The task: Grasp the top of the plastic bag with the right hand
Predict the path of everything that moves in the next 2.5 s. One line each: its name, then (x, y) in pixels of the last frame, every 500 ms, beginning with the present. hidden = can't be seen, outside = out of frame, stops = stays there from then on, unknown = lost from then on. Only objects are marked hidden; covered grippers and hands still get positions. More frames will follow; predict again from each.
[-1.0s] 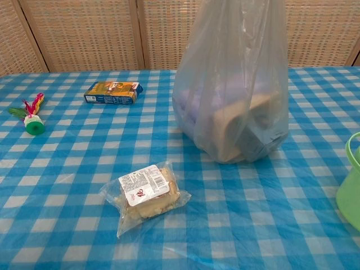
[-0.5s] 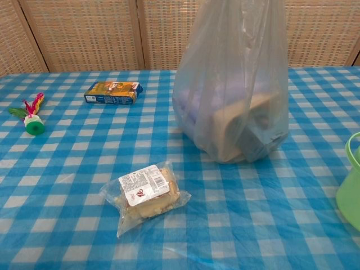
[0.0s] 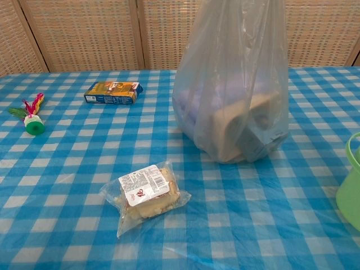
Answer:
translucent plastic bag with items: (233, 83) (233, 83) (227, 82) (218, 83) (210, 88) (213, 89)

